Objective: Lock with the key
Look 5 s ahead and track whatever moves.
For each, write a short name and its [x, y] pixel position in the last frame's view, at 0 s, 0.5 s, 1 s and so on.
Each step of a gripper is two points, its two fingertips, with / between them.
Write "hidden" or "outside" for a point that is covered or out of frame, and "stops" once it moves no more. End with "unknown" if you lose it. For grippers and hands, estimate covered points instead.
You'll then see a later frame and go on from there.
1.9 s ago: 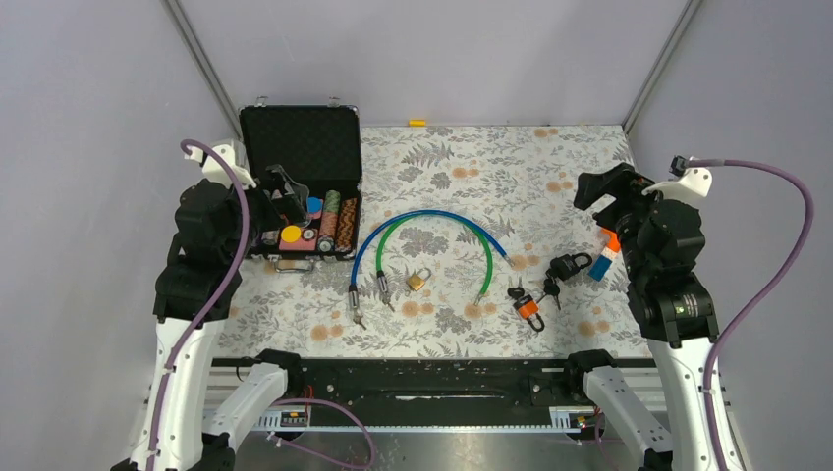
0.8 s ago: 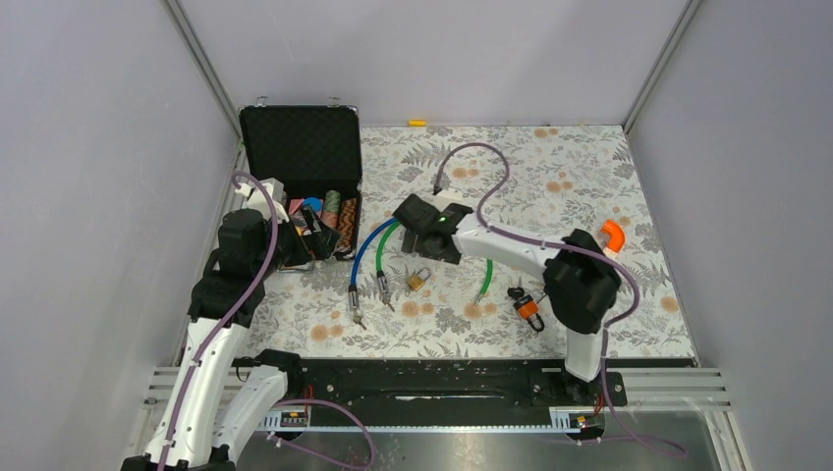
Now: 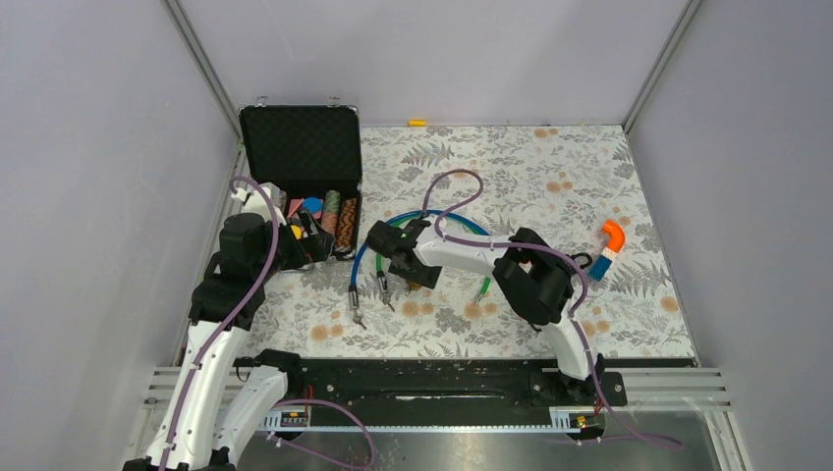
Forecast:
brass padlock: [418, 278] [420, 279] hidden [415, 243] hidden [407, 229] [414, 219] [421, 237] [425, 251] stops
small silver key: [409, 290] [413, 290] [417, 270] [413, 253] hidden hidden hidden hidden hidden hidden hidden
robot's left gripper: [296, 243]/[332, 236] [292, 246]/[329, 237] [312, 256]/[345, 249] [366, 244]/[389, 243] [399, 235]/[421, 240] [416, 232]/[418, 233] [407, 227]/[410, 228] [416, 241]/[418, 243] [421, 254]/[422, 257] stops
robot's right gripper: [408, 272]/[431, 281] [417, 278]/[430, 283] [424, 262]/[439, 266] [413, 234]/[427, 242] [408, 229]/[420, 240] [410, 224]/[422, 237] [434, 215]/[461, 227] [440, 236]/[448, 227] [443, 252]/[446, 242] [446, 264]/[448, 253] [443, 254]/[443, 254]

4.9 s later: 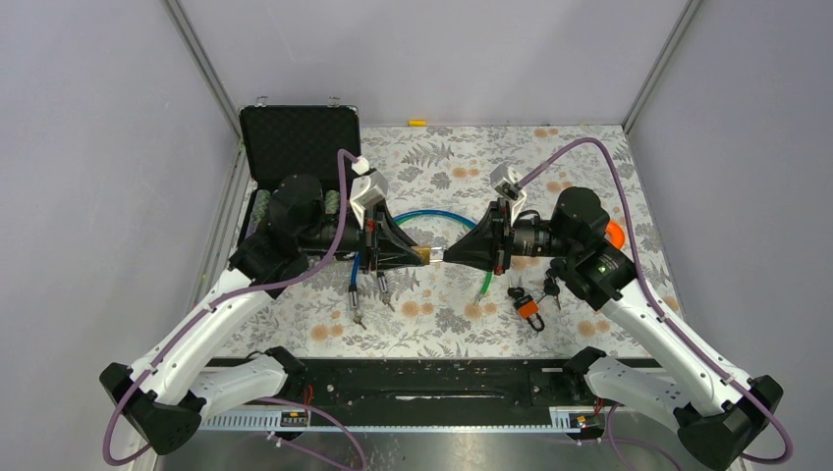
brass padlock: [427, 255] [426, 256] [426, 251] [422, 251] [434, 252] [431, 266] [428, 266] [423, 254] [425, 204] [428, 178] [426, 173]
small silver key: hidden hidden hidden hidden hidden [413, 272] [412, 269] [410, 259] [416, 219] [421, 198] [421, 194]
robot's left gripper: [427, 256]/[427, 259] [431, 257]/[431, 260] [431, 255]/[431, 258] [429, 253]/[430, 257] [422, 214]/[432, 248] [427, 233]/[432, 260] [432, 248]/[433, 263] [432, 254]/[432, 255] [429, 193]/[430, 195] [427, 169]/[428, 170] [426, 167]/[427, 168]
robot's right gripper: [443, 254]/[443, 254] [439, 257]/[439, 257] [433, 254]/[433, 254] [437, 251]/[437, 251] [447, 252]/[447, 252] [445, 265]/[445, 265] [439, 265]/[439, 265] [432, 257]/[438, 249] [424, 229]/[439, 213] [415, 203]/[418, 195] [416, 194]/[416, 192]

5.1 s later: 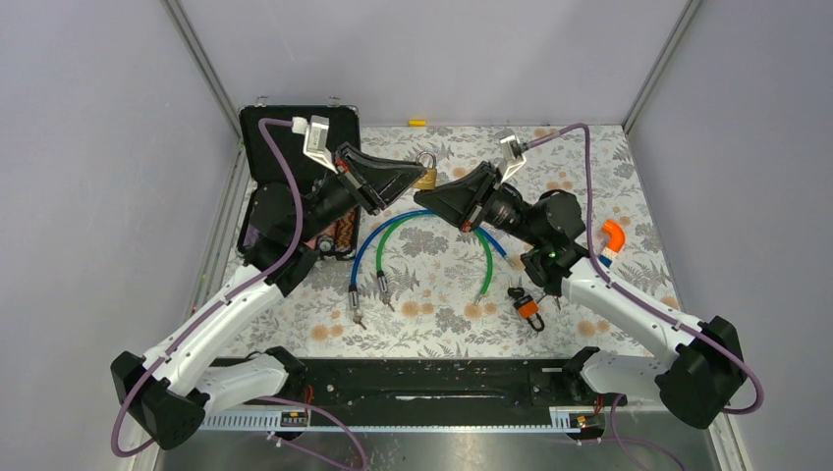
brass padlock: [426, 173] [415, 165] [404, 160] [406, 173] [404, 182] [405, 194] stops
small silver key: [420, 194] [417, 198] [418, 219] hidden hidden hidden hidden hidden hidden hidden hidden
robot's left gripper: [424, 165]/[425, 166] [413, 159]/[414, 160] [406, 147]/[407, 148] [410, 164]/[412, 164] [404, 174]/[406, 173] [402, 191]/[407, 189] [390, 187]/[403, 182] [391, 189]/[422, 185] [393, 224]/[424, 222] stops
robot's right gripper: [415, 193]/[415, 193] [409, 205]/[409, 205] [422, 214]/[422, 214] [427, 180]/[427, 180] [417, 181]/[417, 181] [414, 190]/[423, 194] [427, 193]/[444, 199] [493, 245]/[525, 255] [521, 281]/[547, 298] [523, 292]/[539, 309] [526, 291]/[536, 304]

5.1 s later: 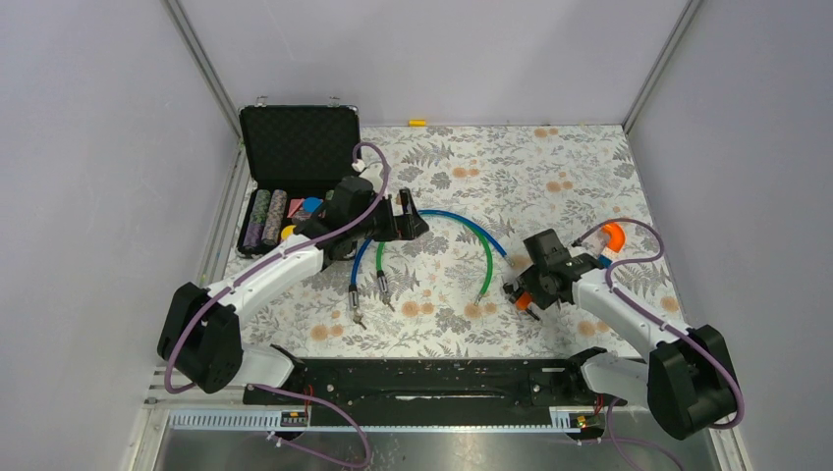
orange padlock: [525, 303] [504, 295] [483, 281] [477, 280] [470, 272] [462, 258] [448, 237] [441, 234] [437, 236] stops
black-headed key bunch: [509, 288] [487, 284] [468, 272] hidden hidden hidden hidden hidden hidden hidden hidden
robot's left gripper: [397, 228]/[428, 227] [416, 256]/[445, 258] [451, 272]/[469, 271] [463, 270]/[477, 268] [468, 274]/[473, 272] [456, 257]/[461, 255] [444, 233]/[447, 229] [433, 235]/[436, 231] [428, 234]/[431, 230] stops
robot's right gripper: [524, 285]/[534, 298] [500, 277]/[512, 288] [476, 262]/[487, 274] [471, 259]/[482, 271] [470, 258]/[480, 270] [465, 234]/[490, 249] [446, 241]/[460, 229] [444, 243]/[455, 226] [444, 255]/[453, 237] [443, 245]/[443, 245] [439, 255]/[444, 240]

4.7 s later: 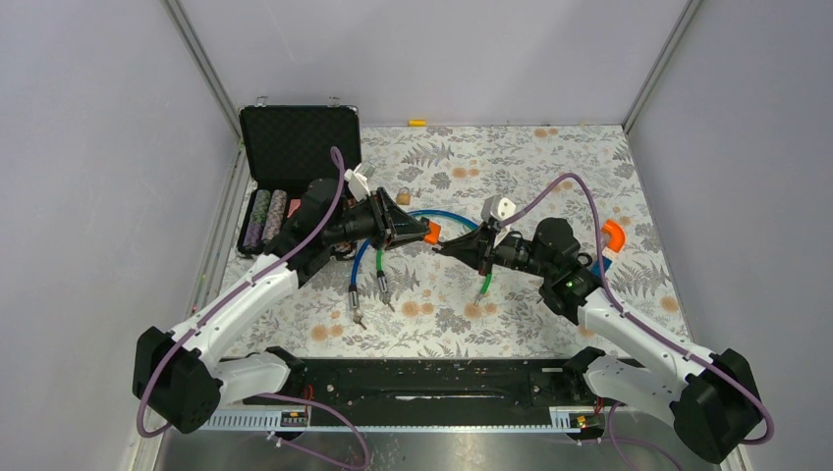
black-headed key bunch: hidden hidden hidden [414, 220] [408, 224] [411, 237] [408, 239] hidden [400, 246] stops
robot's left gripper: [426, 234]/[430, 230] [424, 232]/[428, 228] [424, 231]/[427, 227] [408, 239]/[425, 225] [391, 208]/[408, 231] [425, 228]/[426, 249] [430, 237]/[427, 257] [430, 237]/[429, 244] [430, 231]/[430, 237] stops

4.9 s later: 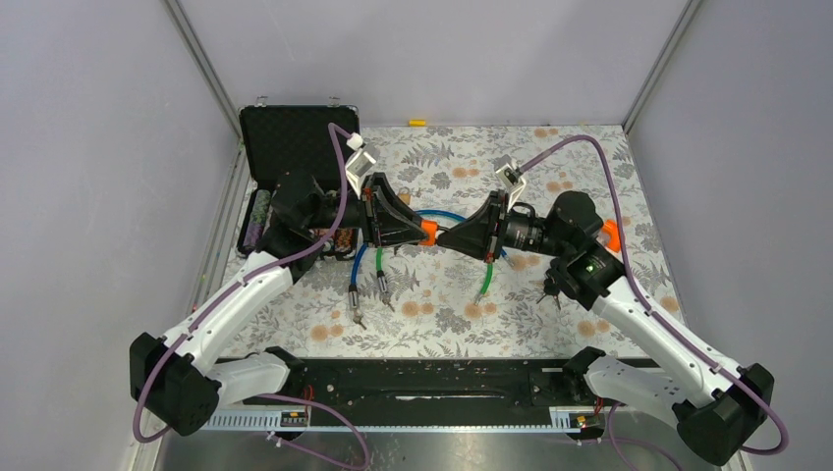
orange padlock: [431, 234] [431, 226] [427, 210] [423, 204] [427, 211] [429, 217] [439, 215] [434, 237] [436, 286] [440, 315] [443, 315]
black-headed key bunch: [398, 245] [401, 238] [397, 227] [394, 222] [399, 231] [403, 237] [391, 234] [383, 258] [396, 293] [418, 320] [420, 320]
robot's left gripper: [434, 230]/[433, 236] [431, 220]/[432, 225] [426, 204]/[426, 205] [423, 197]/[423, 199] [418, 202]/[420, 218] [411, 226]/[411, 232] [401, 231]/[401, 232] [381, 235]/[382, 235] [398, 303]/[399, 303] [415, 310]/[428, 307] [389, 282]/[420, 277]
robot's right gripper: [434, 239]/[434, 239] [435, 235]/[439, 229] [432, 212]/[441, 204] [430, 190]/[430, 190] [434, 197]/[434, 197] [438, 205]/[438, 205] [441, 207]/[441, 207] [444, 202]/[444, 202] [442, 283]/[442, 283] [438, 305]/[442, 304] [456, 285]/[478, 286]

